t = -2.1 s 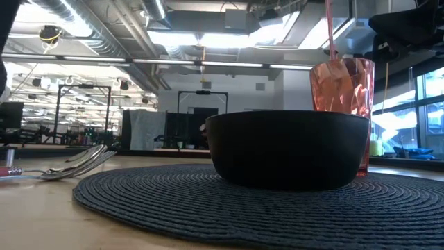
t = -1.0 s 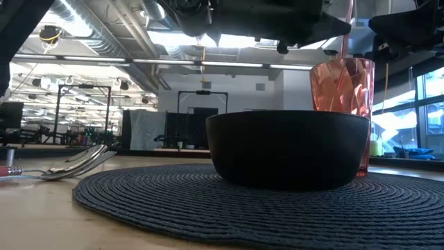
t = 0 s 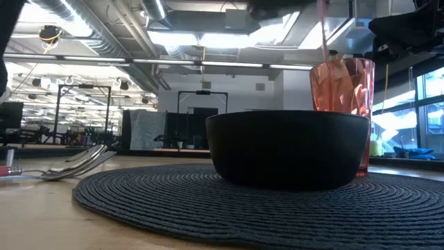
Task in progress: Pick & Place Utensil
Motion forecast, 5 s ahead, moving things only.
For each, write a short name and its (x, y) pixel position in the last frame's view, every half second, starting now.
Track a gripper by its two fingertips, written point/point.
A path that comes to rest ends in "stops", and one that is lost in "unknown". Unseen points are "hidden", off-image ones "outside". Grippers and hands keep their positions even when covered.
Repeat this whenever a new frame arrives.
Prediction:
pink straw: (329, 81) (325, 85) (322, 89) stops
fork with red handle: (40, 169) (40, 169) (40, 169) (40, 169) (40, 169) (40, 169) (40, 169) (35, 168) (31, 165) (36, 157) (68, 110)
robot's left gripper: outside outside (168, 44)/(168, 44) (75, 68)/(72, 68) (35, 132)/(28, 127) (20, 149)/(7, 142) (8, 168)/outside (2, 173)/outside outside (4, 172)/(0, 174) (54, 119)/(52, 120)

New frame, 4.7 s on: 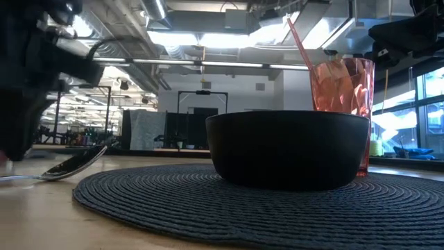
fork with red handle: (37, 154) (89, 81) (191, 78) (250, 103) (255, 112) (255, 127) hidden hidden hidden hidden hidden
robot's left gripper: (19, 158)/(15, 160) (96, 87)/(94, 88) (208, 76)/(205, 77) (252, 101)/(248, 103) (257, 110)/(253, 111) (257, 127)/(252, 129) (263, 124)/(249, 129) (194, 46)/(190, 45) (153, 56)/(153, 56) (93, 112)/(93, 112) (52, 103)/(52, 102)

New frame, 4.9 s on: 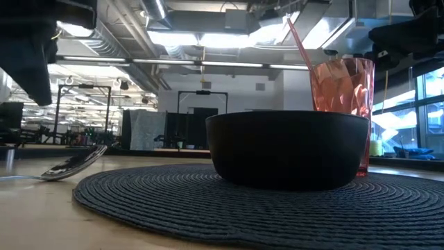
metal spoon: (33, 171) (33, 171) (33, 171) (33, 171) (31, 172) (52, 144) (182, 60) (261, 113) (261, 125) (262, 136) (262, 140)
robot's left gripper: (49, 104)/(49, 104) (42, 129)/(36, 126) (16, 165)/outside (20, 182)/(7, 188) (4, 192)/outside (34, 145)/(33, 145) (212, 47)/(211, 47) (260, 119)/(260, 119) (275, 120)/(275, 120) (280, 124)/(278, 126) (278, 98)/(272, 103)

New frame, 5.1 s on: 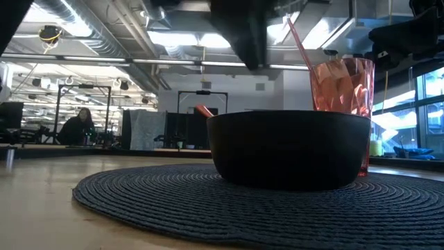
robot's left gripper: (261, 70)/(256, 73) outside outside (121, 31)/(121, 31) (116, 41)/(116, 41) (111, 32)/(111, 32) (99, 35)/(99, 35) (96, 45)/(95, 45) (96, 45)/(96, 45) (97, 48)/(96, 47) (114, 65)/(114, 65)
robot's right gripper: (374, 45)/(372, 46) (375, 46)/(372, 47) (375, 46)/(372, 47) (373, 43)/(373, 43) (374, 39)/(374, 39) (387, 14)/(387, 15) (389, 20)/(389, 20) (385, 25)/(384, 25) (382, 29)/(381, 29) (380, 28)/(380, 28) (374, 30)/(374, 30)

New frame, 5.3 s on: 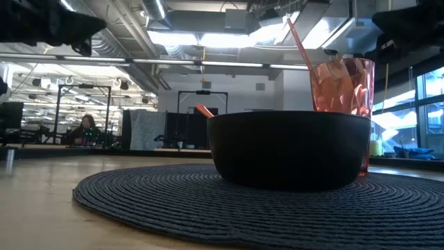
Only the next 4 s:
robot's left gripper: (105, 25)/(105, 25) (106, 52)/(106, 52) (107, 58)/(107, 57) stops

